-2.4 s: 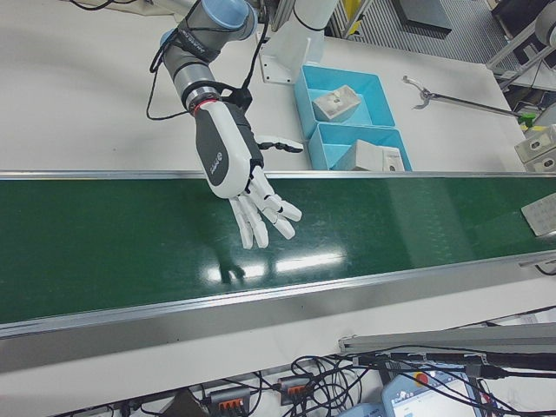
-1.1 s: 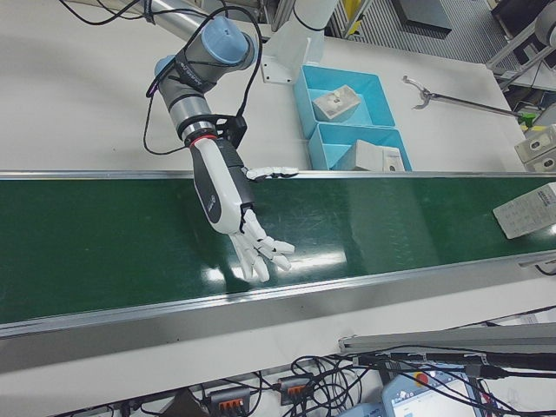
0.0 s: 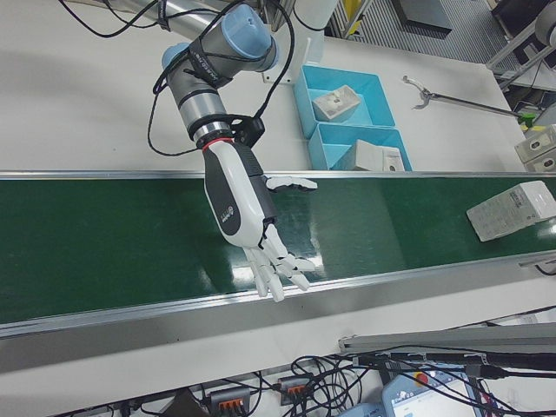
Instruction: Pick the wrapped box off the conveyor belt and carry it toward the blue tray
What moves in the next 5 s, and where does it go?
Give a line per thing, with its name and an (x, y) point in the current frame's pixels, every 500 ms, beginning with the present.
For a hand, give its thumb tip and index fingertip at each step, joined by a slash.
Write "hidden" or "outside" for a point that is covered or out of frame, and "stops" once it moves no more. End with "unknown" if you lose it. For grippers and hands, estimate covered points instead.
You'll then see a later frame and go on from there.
white plastic-wrapped box: (512, 211) (500, 211) (488, 212) (474, 212) (460, 213) (446, 214) (431, 214) (415, 215) (398, 216) (382, 217) (360, 218)
white five-fingered robot hand: (317, 185)/(314, 267) (314, 187)/(311, 268) (316, 184)/(314, 267) (318, 184)/(316, 265) (319, 184)/(320, 263) (322, 183)/(327, 261) (325, 183)/(333, 259) (325, 184)/(333, 260) (323, 185)/(330, 262) (322, 187)/(328, 263) (319, 190)/(325, 266)

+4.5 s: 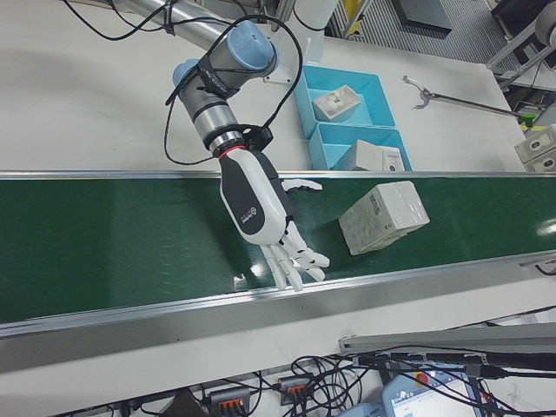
white plastic-wrapped box: (383, 217) (362, 218) (343, 218) (325, 217) (322, 208) (345, 175) (380, 131) (402, 99) (406, 95) stops
white five-fingered robot hand: (322, 187)/(328, 263) (319, 190)/(325, 266) (318, 190)/(325, 266) (318, 190)/(326, 265) (315, 180)/(322, 244) (333, 146)/(345, 207) (363, 104)/(385, 166) (383, 79)/(411, 127) (388, 76)/(416, 122) (393, 73)/(421, 117) (397, 71)/(425, 113)

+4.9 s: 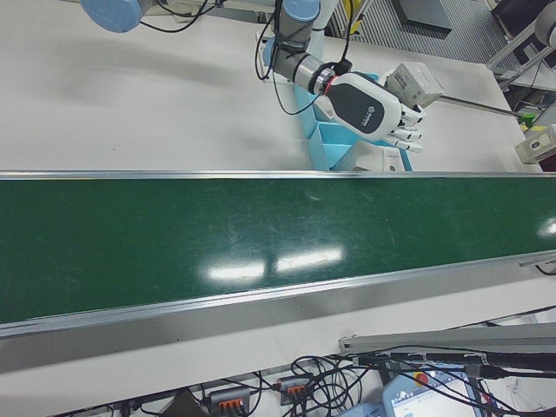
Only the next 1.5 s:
white plastic-wrapped box: (413, 88) (398, 109) (383, 130) (372, 146)
white five-fingered robot hand: (396, 70)/(424, 113) (400, 72)/(429, 113) (403, 73)/(435, 114) (406, 74)/(439, 114)

